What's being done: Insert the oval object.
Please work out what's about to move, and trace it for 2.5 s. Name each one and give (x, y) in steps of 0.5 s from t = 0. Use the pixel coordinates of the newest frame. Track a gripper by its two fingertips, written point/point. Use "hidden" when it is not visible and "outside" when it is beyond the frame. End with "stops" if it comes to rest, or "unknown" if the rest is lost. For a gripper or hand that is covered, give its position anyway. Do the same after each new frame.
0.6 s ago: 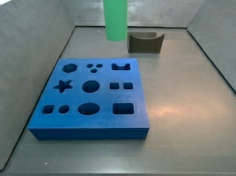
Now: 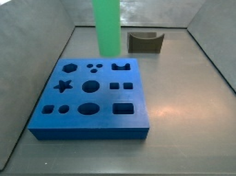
green oval peg: (108, 26) (102, 39) (84, 58) (77, 73) (81, 75) (87, 84)
gripper: outside (112, 12)/(87, 13) (95, 42)/(69, 42) (87, 60)/(64, 58) (93, 63)/(70, 61) (97, 77)/(75, 74)

